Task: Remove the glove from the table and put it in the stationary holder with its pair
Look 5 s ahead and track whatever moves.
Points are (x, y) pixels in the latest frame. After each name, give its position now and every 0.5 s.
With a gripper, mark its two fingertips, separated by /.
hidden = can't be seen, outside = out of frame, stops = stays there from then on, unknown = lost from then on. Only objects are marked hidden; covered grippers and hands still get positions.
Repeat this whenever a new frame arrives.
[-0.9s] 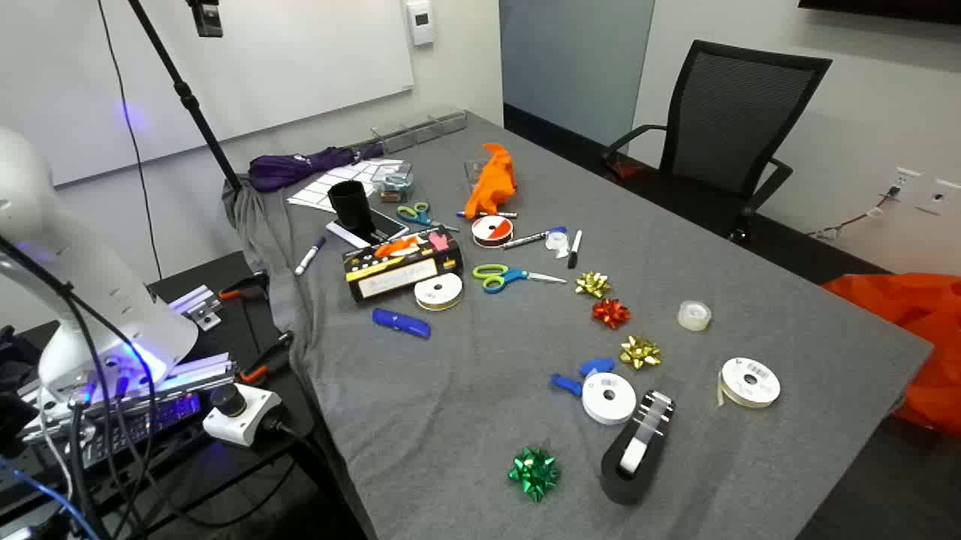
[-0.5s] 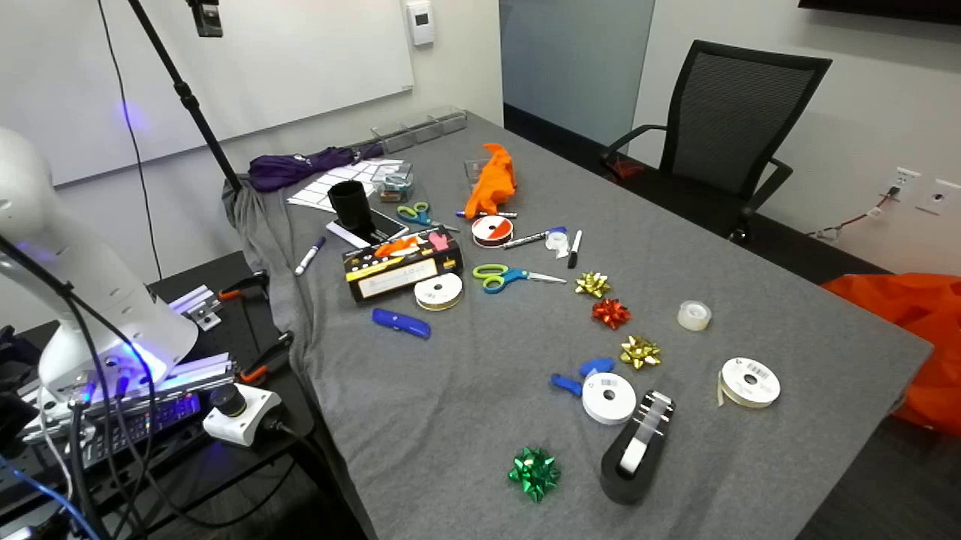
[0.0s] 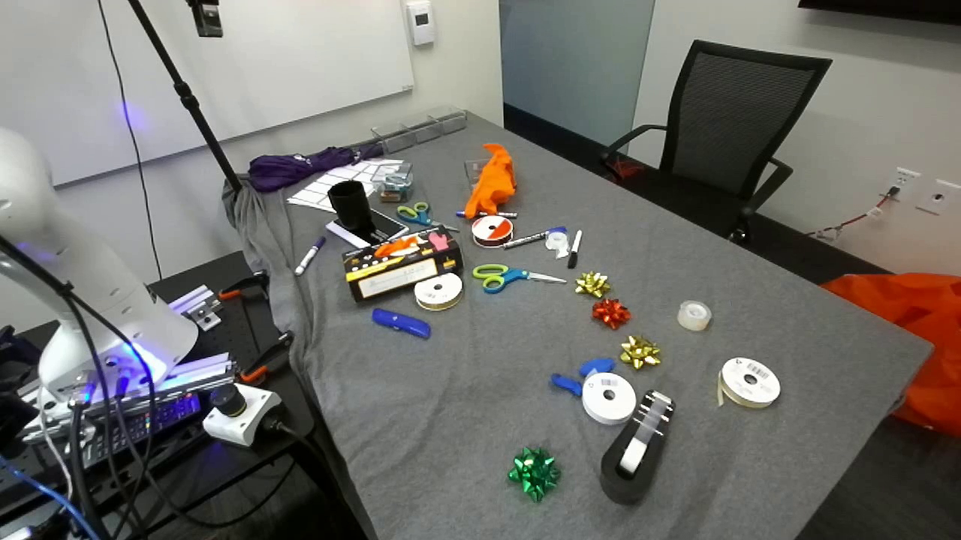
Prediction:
gripper: (218, 34)/(209, 34) (263, 35)/(252, 31) (334, 35)/(319, 27) (392, 28)/(364, 21) (412, 22)/(378, 21) (426, 20)/(391, 17) (481, 61)/(446, 54) (493, 104)/(457, 101) (494, 113)/(457, 111) (504, 137)/(468, 136) (509, 177)/(475, 177)

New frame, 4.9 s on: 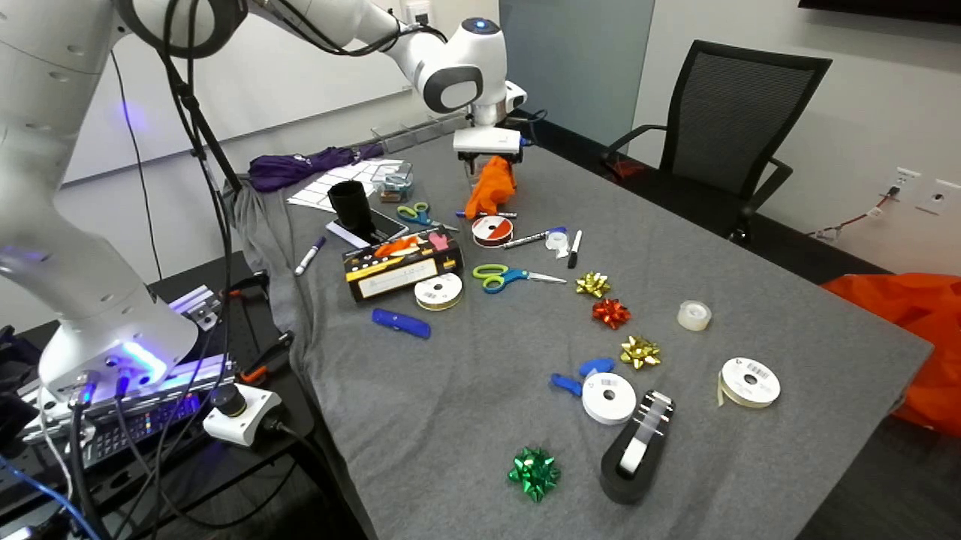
orange glove: (488, 191) (488, 193) (488, 195) (492, 195) (492, 178) (485, 153) (482, 158) (481, 174) (488, 179) stops
gripper: (510, 173)/(475, 173) (510, 189)/(477, 190) (516, 193)/(484, 197) (508, 197)/(492, 199) (495, 177)/(494, 177) (481, 132)/(480, 132) (483, 148)/(481, 148) (482, 173)/(480, 173) (496, 180)/(495, 180) (504, 188)/(498, 188) (505, 173)/(484, 173)

